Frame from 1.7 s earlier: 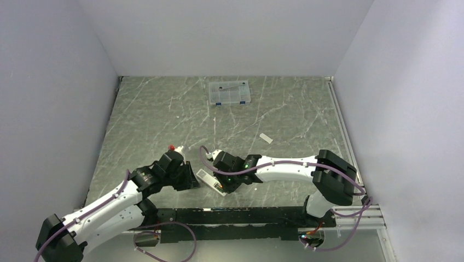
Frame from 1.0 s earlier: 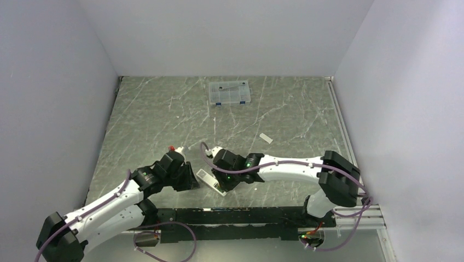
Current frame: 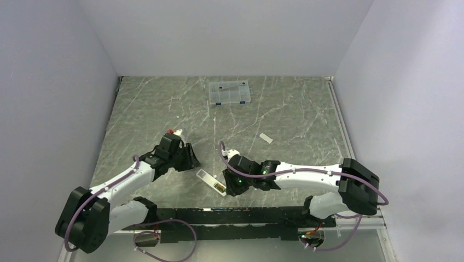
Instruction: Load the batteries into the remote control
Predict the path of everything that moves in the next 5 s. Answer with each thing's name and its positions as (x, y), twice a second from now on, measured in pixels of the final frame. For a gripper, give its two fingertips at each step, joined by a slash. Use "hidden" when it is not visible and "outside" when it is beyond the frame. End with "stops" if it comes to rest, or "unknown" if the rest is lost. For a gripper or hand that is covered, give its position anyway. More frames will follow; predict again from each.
robot's left gripper: (194, 166)/(200, 164) (197, 170)/(203, 168) (197, 172)/(201, 172) (197, 176)/(200, 175) (196, 181)/(199, 180) stops

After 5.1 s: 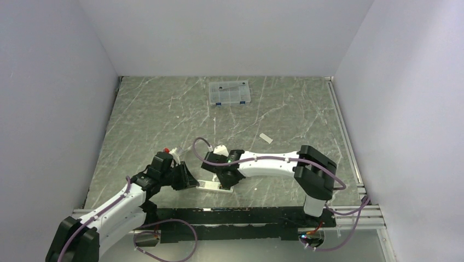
white battery cover: (266, 138) (266, 138) hidden (266, 138) (266, 138) (266, 138) (266, 138) (266, 138) hidden hidden (258, 157)
robot's left gripper: (196, 184)/(198, 183) (195, 185)/(198, 184) (194, 184)/(199, 182) (190, 182)/(203, 178) (189, 181)/(204, 176) (189, 181)/(204, 176) (189, 181)/(204, 175) (189, 181)/(204, 175) (189, 181)/(204, 175) (190, 182)/(205, 176) (200, 174)/(213, 168)
robot's right gripper: (228, 185)/(230, 184) (228, 177)/(230, 176) (242, 160)/(251, 157) (250, 142)/(265, 140) (256, 137)/(272, 136) (258, 135)/(272, 133) (259, 137)/(270, 136) (259, 141)/(268, 140) (260, 144)/(264, 143) (260, 152)/(264, 151) (259, 163)/(261, 162)

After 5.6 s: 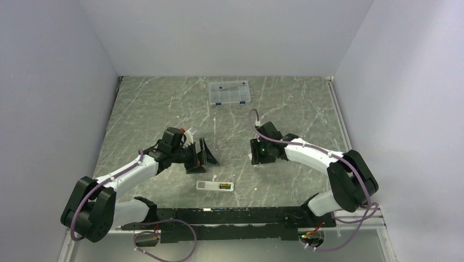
robot's left gripper: (206, 170)/(219, 164) (206, 170)/(219, 164) (206, 170)/(218, 164) (205, 171)/(218, 165) (205, 171)/(218, 165) (206, 171)/(219, 164) (206, 171)/(219, 165) (206, 171)/(219, 165) (206, 171)/(219, 165) (208, 171)/(220, 164) (220, 167)/(231, 161)
robot's right gripper: (253, 163)/(261, 162) (249, 160)/(258, 158) (248, 159)/(256, 157) (249, 158)/(253, 157) (250, 157)/(251, 157) (249, 160)/(257, 158) (250, 165)/(260, 163) (250, 165)/(257, 164) (251, 165)/(255, 164) (251, 166)/(255, 165) (247, 166)/(251, 165)

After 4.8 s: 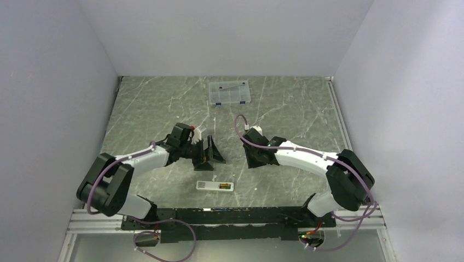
robot's left gripper: (214, 169)/(225, 162) (224, 168)/(234, 161) (215, 167)/(227, 162) (199, 171)/(213, 167) (192, 178)/(207, 173) (193, 182)/(207, 176) stops
robot's right gripper: (250, 165)/(254, 164) (246, 169)/(250, 167) (244, 172)/(247, 169) (237, 176)/(240, 172) (237, 187)/(238, 182) (236, 187)/(236, 183) stops

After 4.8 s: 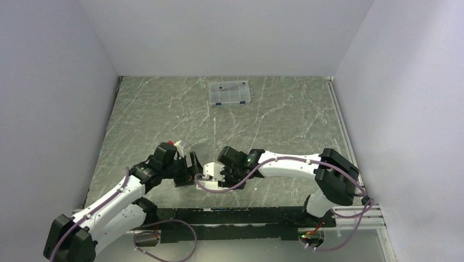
robot's left gripper: (194, 182)/(208, 176) (194, 182)/(208, 176) (194, 182)/(208, 176) (193, 183)/(208, 177) (192, 183)/(207, 177) (192, 183)/(206, 177) (192, 184)/(206, 177) (188, 187)/(204, 180) stops
robot's right gripper: (233, 188)/(232, 184) (233, 187)/(232, 185) (232, 183)/(232, 180) (230, 176)/(233, 170) (229, 193)/(235, 183) (232, 207)/(238, 195) (227, 209)/(231, 196) (226, 207)/(230, 194) (227, 207)/(231, 194) (229, 204)/(232, 195) (230, 201)/(231, 198)

